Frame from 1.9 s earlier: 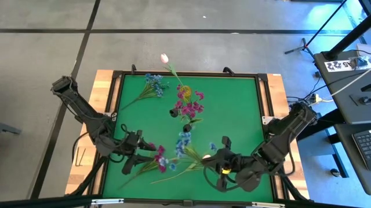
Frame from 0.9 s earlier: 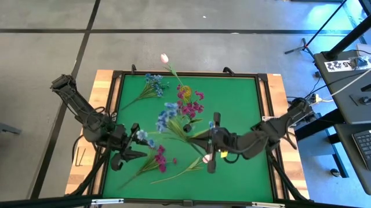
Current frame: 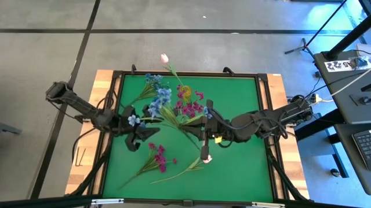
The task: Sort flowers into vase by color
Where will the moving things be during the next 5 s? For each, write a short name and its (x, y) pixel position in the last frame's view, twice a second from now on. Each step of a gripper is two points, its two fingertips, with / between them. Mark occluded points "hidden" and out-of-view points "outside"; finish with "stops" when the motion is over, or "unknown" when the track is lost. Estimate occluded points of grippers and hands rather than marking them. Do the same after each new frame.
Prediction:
spreading blue flower bunch: (167, 114) (162, 109) (164, 111) (166, 114) (166, 115) (165, 115) (162, 116) (159, 118) (158, 119) (157, 125) (154, 126)
robot's left gripper: (162, 120)/(159, 129) (163, 117)/(158, 126) (165, 118)/(160, 126) (166, 116)/(162, 124) (165, 121)/(165, 121) (164, 123)/(164, 123) (162, 121)/(162, 121) (160, 125)/(160, 125) (160, 127)/(160, 127) (160, 128)/(160, 128) (160, 134)/(156, 142)
robot's right gripper: (180, 127)/(180, 126) (170, 127)/(170, 127) (166, 130)/(166, 130) (164, 133)/(164, 133) (164, 133)/(164, 133) (170, 136)/(171, 129) (182, 140)/(186, 127) (169, 141)/(172, 129) (168, 140)/(169, 133) (168, 139)/(169, 138) (170, 134)/(170, 134)

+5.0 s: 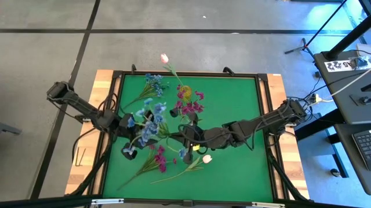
spreading blue flower bunch: (154, 126) (161, 116) (171, 102) (186, 76) (194, 50) (206, 46) (205, 51) (198, 57) (192, 60) (188, 61) (182, 64)
robot's left gripper: (160, 134)/(156, 142) (154, 129)/(152, 139) (152, 124)/(152, 134) (155, 121)/(157, 130) (156, 107)/(158, 115) (155, 100)/(158, 107) (157, 93)/(160, 100) (158, 94)/(160, 100) (158, 97)/(161, 103) stops
robot's right gripper: (170, 134)/(170, 134) (178, 127)/(178, 127) (184, 118)/(184, 118) (192, 93)/(192, 93) (204, 64)/(204, 64) (209, 60)/(209, 60) (204, 66)/(204, 66) (197, 70)/(197, 70) (190, 73)/(190, 73) (188, 75)/(188, 75) (183, 78)/(183, 78)

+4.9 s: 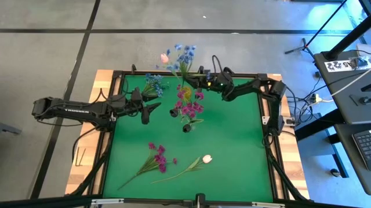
spreading blue flower bunch: (183, 64) (182, 65) (182, 65) (182, 66) (180, 70) (179, 75) (178, 79) stops
pale pink tulip: (172, 70) (172, 70) (172, 70) (172, 70) (172, 71) (172, 73) (172, 76) stops
robot's left gripper: (159, 97)/(161, 103) (159, 100)/(161, 106) (159, 100)/(161, 106) (159, 100)/(161, 106) (159, 100)/(161, 107) (159, 101)/(161, 107) (158, 100)/(161, 106) (158, 100)/(161, 106) (155, 97)/(158, 102) (151, 98)/(154, 101) (143, 99)/(148, 101)
robot's right gripper: (183, 77)/(183, 77) (183, 77)/(183, 77) (184, 77)/(184, 77) (185, 77)/(185, 77) (185, 81)/(185, 81) (185, 85)/(185, 85) (187, 90)/(187, 86) (192, 90)/(193, 84) (197, 89)/(199, 83) (208, 92)/(211, 86) (216, 93)/(218, 86)

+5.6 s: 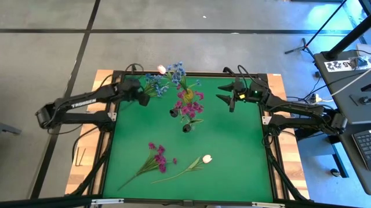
compact blue flower bunch: (148, 90) (148, 90) (148, 90) (148, 90) (146, 86) (145, 68) (144, 48) (151, 51) (161, 54) (172, 55) (183, 58)
robot's left gripper: (139, 92)/(145, 95) (137, 93)/(142, 97) (136, 96)/(141, 100) (137, 98)/(140, 101) (138, 99)/(138, 99) (141, 84)/(141, 85) (145, 65)/(145, 65) (157, 73)/(157, 73) (163, 76)/(163, 76) (179, 77)/(179, 77) (184, 82)/(184, 82)
robot's right gripper: (216, 95)/(218, 88) (216, 98)/(217, 90) (216, 98)/(217, 91) (216, 98)/(217, 91) (216, 98)/(217, 91) (216, 99)/(217, 92) (216, 99)/(217, 92) (218, 94)/(218, 86) (219, 91)/(216, 81) (200, 92)/(197, 82) (188, 89)/(186, 79)

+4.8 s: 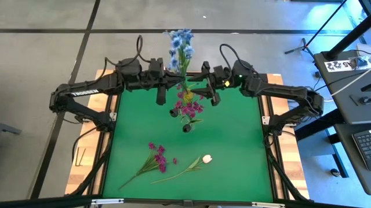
compact blue flower bunch: (182, 57) (184, 61) (185, 64) (186, 66) (193, 61) (208, 51) (227, 46) (224, 61) (216, 67) (206, 69) (199, 71)
robot's left gripper: (184, 79)/(184, 79) (185, 82)/(185, 82) (185, 84)/(185, 84) (184, 86)/(184, 86) (182, 83)/(182, 88) (166, 76)/(167, 82) (155, 75)/(157, 81) (157, 85)/(159, 90) (158, 89)/(160, 93) stops
robot's right gripper: (191, 90)/(188, 80) (183, 91)/(180, 81) (181, 93)/(179, 87) (180, 92)/(179, 91) (182, 89)/(181, 88) (195, 75)/(195, 74) (211, 68)/(211, 67) (209, 78)/(209, 77) (201, 83)/(201, 83) (195, 83)/(195, 83) (190, 84)/(190, 84)

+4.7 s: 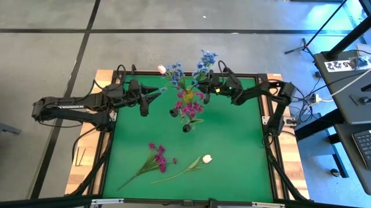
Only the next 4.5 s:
compact blue flower bunch: (202, 69) (197, 71) (194, 74) stops
robot's left gripper: (158, 89)/(160, 93) (158, 89)/(160, 94) (158, 89)/(160, 94) (158, 90)/(160, 94) (158, 90)/(160, 95) (159, 92)/(161, 97) (158, 94)/(160, 99) (154, 99)/(155, 105) (164, 128)/(165, 133) (174, 156)/(174, 161)
robot's right gripper: (192, 83)/(193, 82) (190, 85)/(190, 85) (190, 88)/(190, 87) (189, 91)/(190, 89) (190, 96)/(191, 89) (193, 96)/(194, 88) (200, 94)/(202, 87) (216, 94)/(218, 86) (222, 100)/(224, 92) (222, 97)/(224, 89)

